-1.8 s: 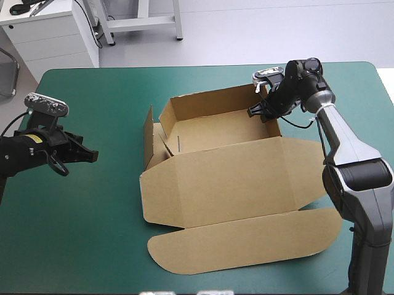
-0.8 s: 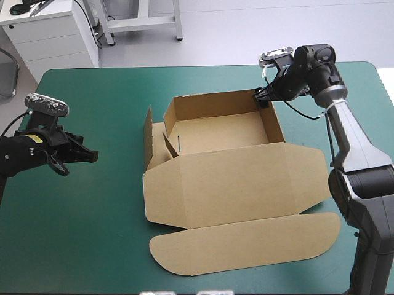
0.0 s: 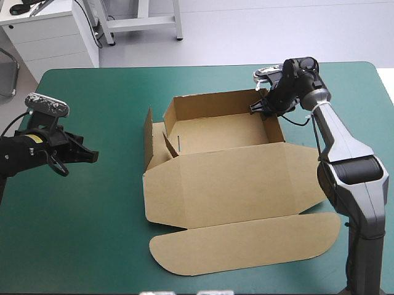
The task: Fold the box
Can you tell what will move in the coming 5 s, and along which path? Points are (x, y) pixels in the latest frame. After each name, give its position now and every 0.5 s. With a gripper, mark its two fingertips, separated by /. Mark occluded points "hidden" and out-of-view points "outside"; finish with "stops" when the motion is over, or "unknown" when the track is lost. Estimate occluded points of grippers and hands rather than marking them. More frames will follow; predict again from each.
brown cardboard box: (237, 184) (242, 186) (254, 179) (276, 151) (266, 150) (256, 150) (246, 146) (237, 136) (237, 135) (241, 134) (241, 132)
left gripper: (82, 138)/(89, 151) (82, 138)/(89, 151) (82, 138)/(88, 151) (72, 139)/(77, 145) (104, 129)/(107, 135) (135, 119)/(137, 124) (161, 111)/(162, 116) (160, 107)/(162, 113) (162, 98)/(168, 109) (168, 95)/(183, 103) (169, 95)/(190, 98)
right gripper: (264, 120)/(271, 119) (268, 122)/(272, 120) (277, 104)/(282, 103) (334, 83)/(339, 81) (327, 85)/(333, 82) (321, 86)/(327, 84) (311, 87)/(317, 84) (294, 82)/(300, 79) (294, 81)/(300, 78) (297, 80)/(303, 77) (297, 78)/(303, 76)

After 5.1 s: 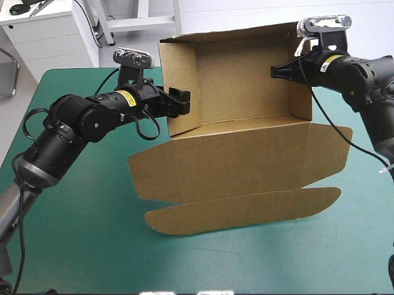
brown cardboard box: (239, 131) (235, 131) (238, 149) (235, 174) (229, 190) (225, 203) stops
left gripper: (167, 96)/(188, 97) (166, 95)/(180, 95) (170, 107)/(178, 108) (171, 124)/(176, 125) (171, 137)/(179, 139) (174, 149)/(185, 153) (166, 148)/(188, 152) (150, 134)/(172, 143) (129, 111)/(141, 128) (107, 174)/(110, 204) (95, 230)/(93, 268)
right gripper: (296, 78)/(302, 76) (291, 79)/(297, 78) (291, 92)/(297, 90) (286, 110)/(291, 109) (274, 127)/(285, 126) (261, 144)/(281, 141) (254, 141)/(286, 137) (255, 136)/(290, 131) (260, 128)/(295, 124) (259, 131)/(293, 127) (258, 141)/(285, 137)

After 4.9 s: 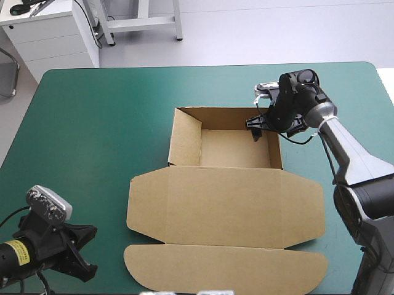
brown cardboard box: (225, 202) (225, 203) (246, 200) (297, 163) (345, 163) (352, 163) stops
left gripper: (96, 230)/(93, 267) (92, 230)/(91, 269) (92, 229)/(91, 269) (92, 229)/(91, 269) (96, 230)/(92, 269) (97, 220)/(93, 261) (90, 216)/(91, 256) (88, 214)/(92, 252) (100, 227)/(104, 261) (107, 238)/(110, 272) (106, 237)/(108, 273)
right gripper: (255, 140)/(288, 136) (269, 143)/(274, 142) (278, 135)/(283, 134) (342, 102)/(347, 101) outside outside (376, 76)/(393, 69) (343, 158)/(354, 145) (315, 228)/(323, 199) (309, 272)/(317, 237) (308, 285)/(317, 247)

